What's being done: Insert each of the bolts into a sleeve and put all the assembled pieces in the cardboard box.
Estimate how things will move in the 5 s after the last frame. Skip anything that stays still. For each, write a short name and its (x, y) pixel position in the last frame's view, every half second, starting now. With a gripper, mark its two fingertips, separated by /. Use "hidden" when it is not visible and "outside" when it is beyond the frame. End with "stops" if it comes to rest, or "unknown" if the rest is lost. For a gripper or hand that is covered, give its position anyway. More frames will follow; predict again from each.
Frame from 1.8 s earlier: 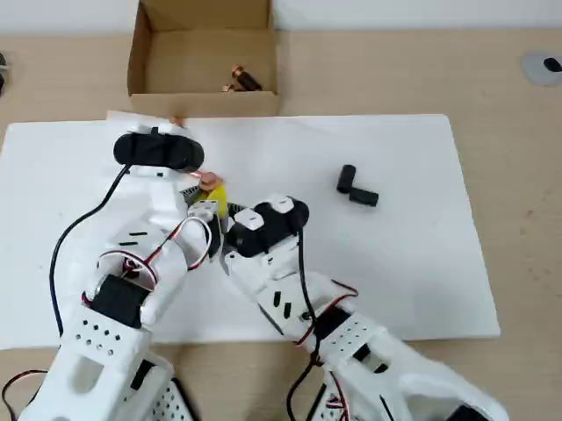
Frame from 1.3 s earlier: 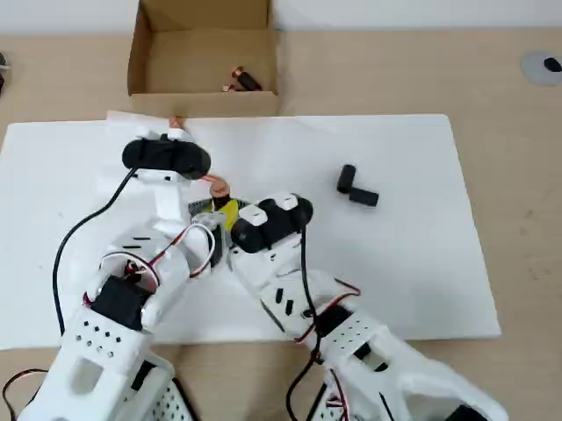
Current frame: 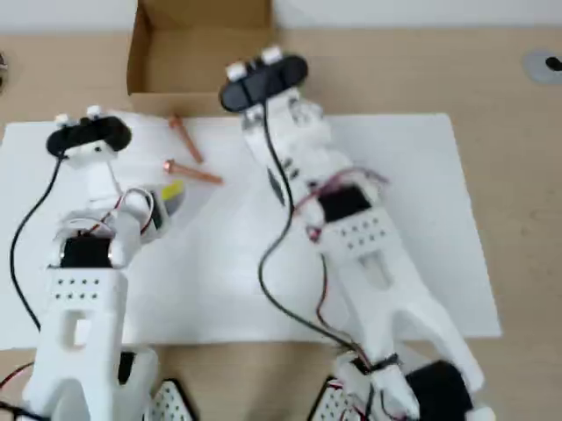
left gripper: (140, 200)/(180, 184) (147, 207)/(184, 190) (151, 210)/(186, 192) (153, 209)/(188, 191) (159, 210)/(194, 193) (161, 203)/(197, 185) (156, 188)/(189, 165) (150, 181)/(181, 155) (154, 183)/(185, 157) (162, 184)/(192, 158) (171, 185)/(199, 159)
right gripper: (247, 99)/(264, 92) (230, 66)/(247, 60) (226, 53)/(244, 47) (237, 65)/(257, 60) (239, 71)/(262, 64) (242, 67)/(270, 60) (270, 60)/(305, 54) (308, 89)/(344, 81) (313, 134)/(347, 122) (326, 151)/(359, 145) (339, 169)/(372, 167)

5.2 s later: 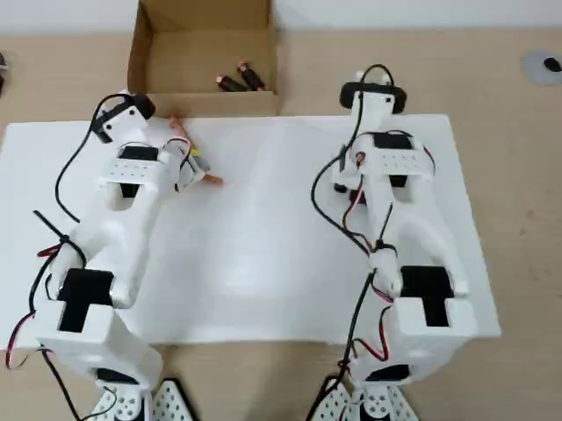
left gripper: (174, 186)/(202, 160) (174, 186)/(203, 160) (174, 186)/(203, 160) (174, 186)/(203, 160) (175, 188)/(203, 161) (175, 189)/(203, 162) (175, 190)/(203, 163) (175, 190)/(203, 163) (174, 188)/(202, 161) (159, 180)/(190, 154) (148, 175)/(178, 145)
right gripper: (344, 175)/(377, 176) (333, 174)/(366, 176) (329, 174)/(361, 177) (335, 176)/(364, 180) (337, 177)/(357, 181) (334, 166)/(353, 170) (330, 156)/(350, 158) (328, 142)/(347, 143) (326, 124)/(345, 121) (306, 133)/(324, 128) (299, 141)/(318, 135)

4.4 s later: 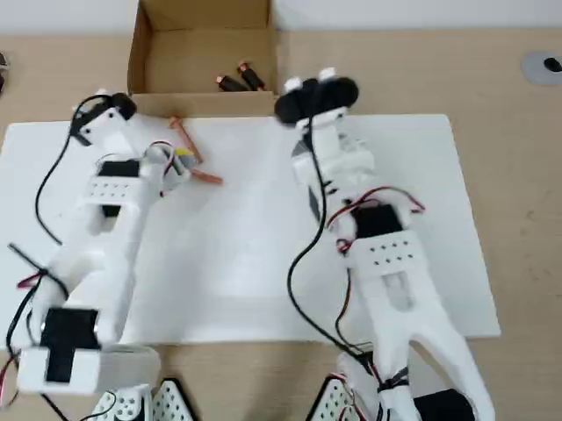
copper bolt: (193, 173) (193, 173) (193, 173) (193, 173) (193, 173) (193, 173) (206, 174) (212, 175) (212, 178) (209, 187) (198, 197)
copper bolt: (186, 139) (186, 139) (186, 139) (186, 139) (186, 139) (186, 139) (198, 139) (204, 139) stops
left gripper: (162, 181)/(192, 155) (150, 176)/(181, 146) (166, 178)/(193, 149) (158, 182)/(183, 149) (157, 184)/(181, 152) (162, 183)/(182, 155) (178, 184)/(201, 160) (181, 187)/(204, 166) (179, 188)/(198, 172) (182, 190)/(196, 179) (178, 191)/(188, 182)
right gripper: (307, 132)/(326, 126) (301, 140)/(319, 134) stops

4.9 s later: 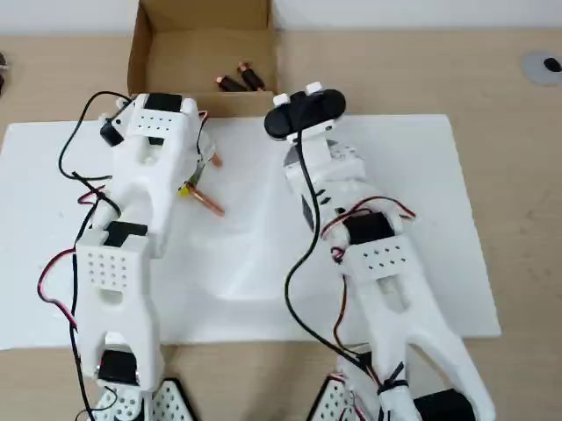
copper bolt: (203, 198) (180, 191) (171, 165) (179, 145) (178, 138) (184, 130) (210, 117) (195, 112) (212, 122) (212, 124) (212, 128)
black sleeve: hidden hidden hidden (275, 96) (262, 125) (247, 152) (231, 169) stops
left gripper: (183, 192)/(192, 183) (158, 185)/(169, 177) (155, 156)/(166, 150) (174, 146)/(189, 143) (171, 136)/(188, 132) (177, 125)/(195, 121) (201, 113)/(220, 107) (184, 107)/(204, 101) (201, 117)/(221, 112) (202, 118)/(221, 113) (202, 123)/(221, 118)
right gripper: (299, 141)/(317, 135) (298, 141)/(316, 135) (270, 132)/(288, 124) (267, 108)/(285, 100) (253, 135)/(272, 127) (238, 161)/(257, 152) (222, 176)/(241, 168) (222, 180)/(241, 171) stops

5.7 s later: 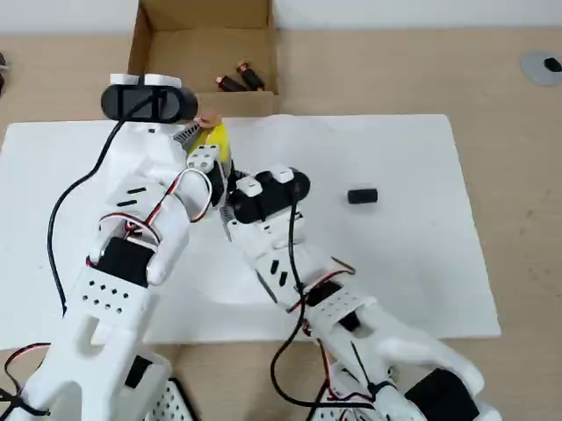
copper bolt: (251, 76) (251, 76) (251, 76) (251, 76) (251, 76) (251, 76) hidden hidden hidden hidden (243, 86)
copper bolt: (212, 133) (215, 140) (220, 151) (227, 170) (216, 155) (224, 160) hidden hidden hidden hidden hidden
left gripper: (203, 129)/(220, 125) (206, 139)/(223, 135) (211, 154)/(226, 151) (209, 160)/(247, 159) (179, 156)/(226, 145) (107, 147)/(177, 98) (122, 154)/(180, 113) (136, 161)/(184, 127) (151, 168)/(188, 142) stops
right gripper: (220, 182)/(237, 173) (219, 182)/(237, 173) (219, 182)/(236, 174) (220, 182)/(237, 173) (209, 169)/(227, 160) (217, 172)/(234, 164) (226, 140)/(244, 132) (236, 108)/(254, 101) (245, 75)/(264, 69) (245, 67)/(275, 60) (246, 58)/(285, 50)

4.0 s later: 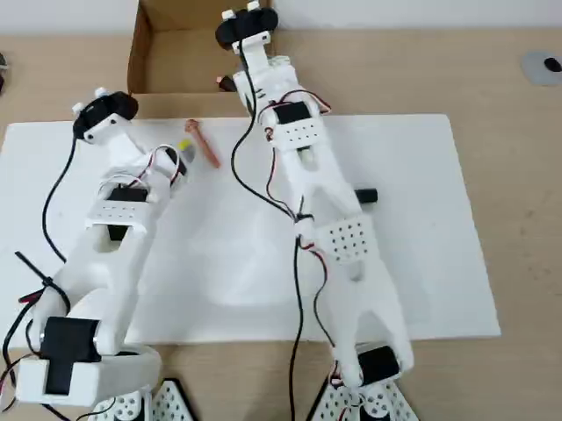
left gripper: (151, 168)/(188, 142) (152, 168)/(189, 143) (153, 168)/(190, 143) (163, 164)/(194, 139) (167, 160)/(197, 136) (167, 160)/(197, 136) (167, 160)/(197, 136) (179, 147)/(209, 123) (177, 146)/(206, 123) (179, 147)/(206, 127) (180, 148)/(203, 131)
right gripper: (245, 75)/(264, 69) (245, 67)/(275, 60) (246, 58)/(285, 50) (299, 12)/(343, 5) (341, 12)/(423, 0) (408, 60)/(527, 48) (354, 179)/(442, 160) (322, 192)/(397, 171) (328, 188)/(404, 168) (329, 188)/(404, 170) (332, 188)/(407, 172)

